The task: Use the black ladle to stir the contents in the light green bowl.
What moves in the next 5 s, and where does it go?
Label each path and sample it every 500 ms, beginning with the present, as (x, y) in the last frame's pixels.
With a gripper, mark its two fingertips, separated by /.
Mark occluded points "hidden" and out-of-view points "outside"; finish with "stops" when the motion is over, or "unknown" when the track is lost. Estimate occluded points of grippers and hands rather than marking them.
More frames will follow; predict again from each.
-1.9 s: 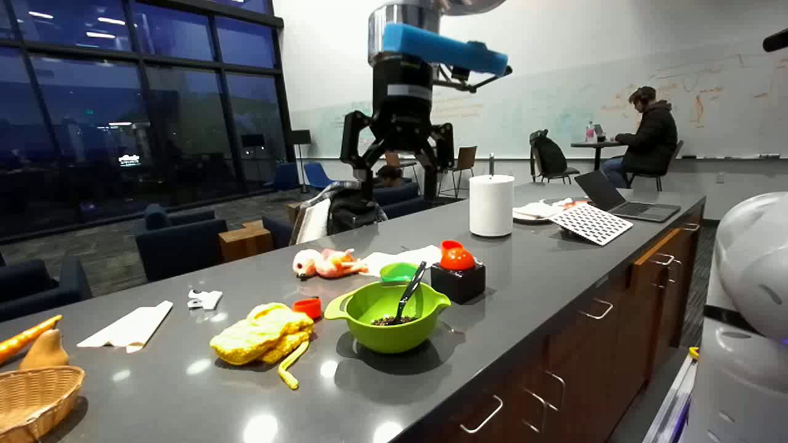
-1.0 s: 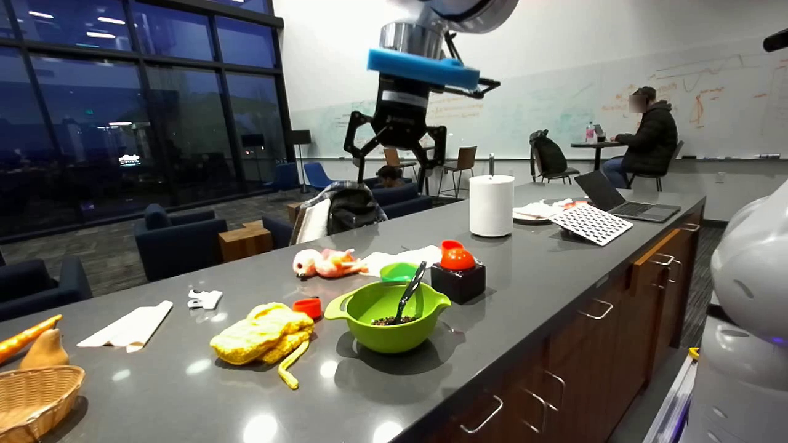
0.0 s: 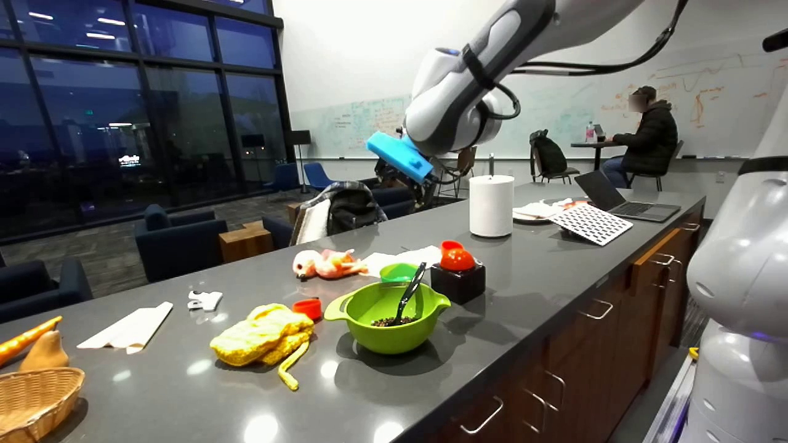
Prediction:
gripper: (410, 212)/(382, 192) (448, 193)/(423, 175) (484, 171)/(454, 160) (493, 167)/(459, 168) (465, 182)/(436, 184) (450, 186)/(424, 189) (445, 200)/(420, 201) (443, 237)/(415, 240) (442, 260)/(412, 265) (437, 267)/(408, 273) (429, 269)/(402, 276)

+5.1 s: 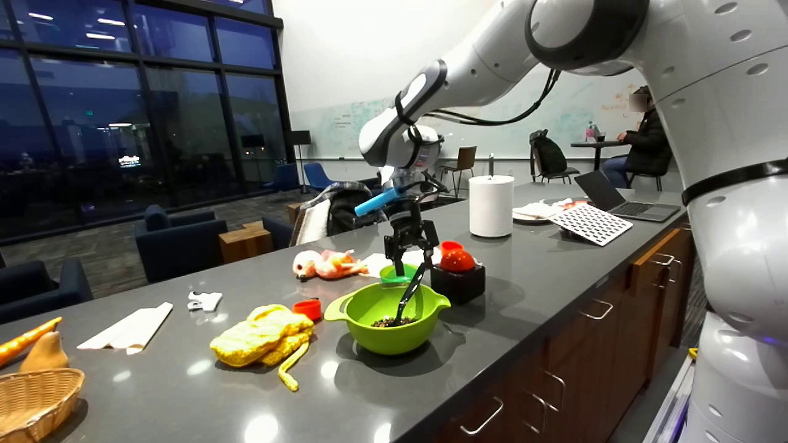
gripper: (429, 269)/(402, 276) (431, 268)/(406, 274) (425, 278)/(403, 279) (426, 285)/(407, 281) (433, 278)/(413, 273) (432, 280)/(412, 274) (443, 283)/(421, 279) (440, 275)/(415, 272) (432, 273)/(406, 270) (426, 277)/(412, 275) (420, 278)/(419, 278)

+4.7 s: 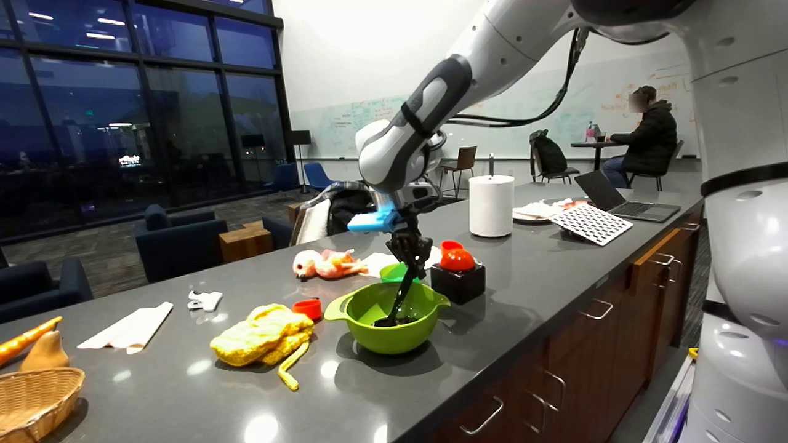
black ladle: (396, 300) (395, 299) (402, 298) (398, 302) (392, 303) (392, 295) (394, 288) (402, 287) (416, 288) (420, 290) (410, 295)
gripper: (422, 278)/(416, 277) (422, 275)/(421, 275) (426, 264)/(425, 264) (418, 264)/(417, 265) (408, 269)/(407, 269) (404, 257)/(403, 258) (408, 245)/(408, 246) (417, 245)/(416, 245) (433, 248)/(432, 248) (440, 252)/(439, 252) (432, 258)/(431, 259)

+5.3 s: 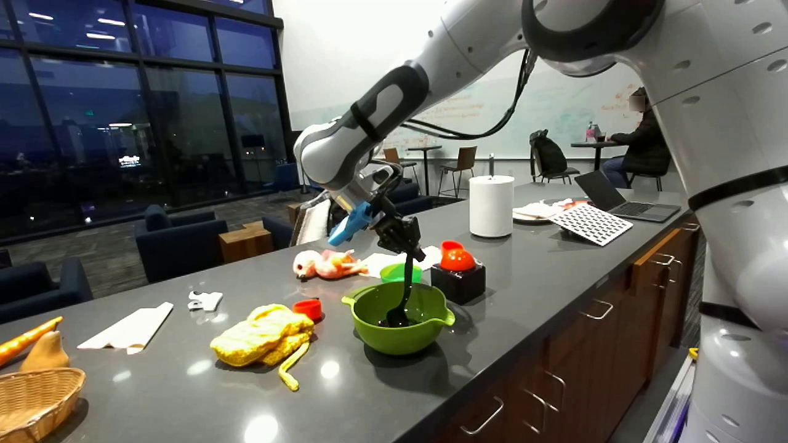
black ladle: (403, 297) (391, 297) (387, 292) (398, 287) (411, 283) (422, 285) (423, 292) (415, 298) (405, 300) (405, 302) (415, 304)
gripper: (423, 259)/(422, 259) (409, 262)/(408, 263) (408, 256)/(407, 257) (420, 249)/(419, 250) (433, 246)/(432, 246) (445, 247)/(444, 248) (450, 257)/(449, 258) (440, 264)/(439, 265) (429, 263)/(428, 264) (426, 262)/(423, 264) (429, 256)/(414, 263)

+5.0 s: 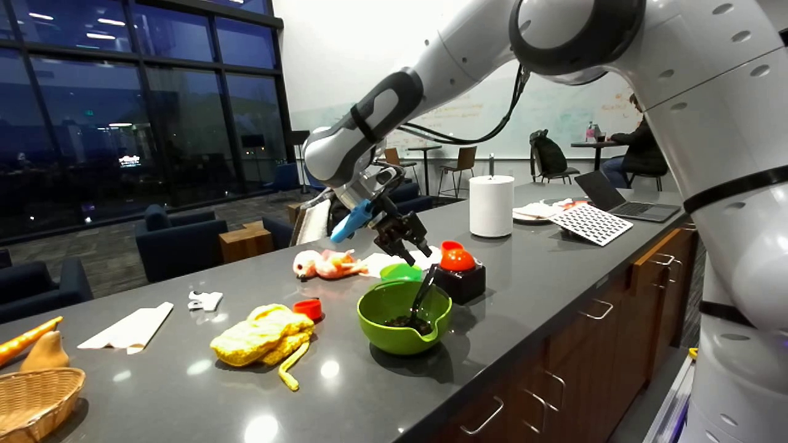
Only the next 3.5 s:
gripper: (429, 256)/(414, 263) (424, 235)/(402, 245) (416, 225)/(388, 235) (416, 217)/(384, 228) (422, 216)/(392, 230) (425, 208)/(403, 222) (421, 190)/(408, 202) (424, 166)/(412, 176)

